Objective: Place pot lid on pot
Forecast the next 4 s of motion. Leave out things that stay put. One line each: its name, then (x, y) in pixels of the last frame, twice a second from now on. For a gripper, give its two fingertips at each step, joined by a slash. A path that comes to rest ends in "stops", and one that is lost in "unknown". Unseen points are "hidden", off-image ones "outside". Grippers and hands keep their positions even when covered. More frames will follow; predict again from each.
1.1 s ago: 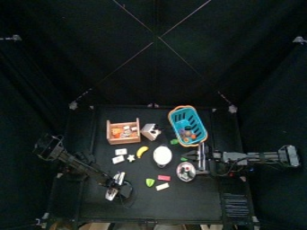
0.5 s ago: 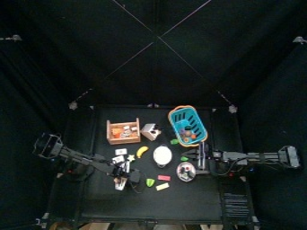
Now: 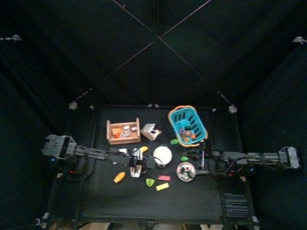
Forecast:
small metal pot lid: (138, 169) (151, 161) (159, 157) (161, 156) stops
robot's left gripper: (144, 161)/(143, 169) (157, 153)/(156, 161) (163, 149)/(163, 157) (165, 153)/(166, 160) stops

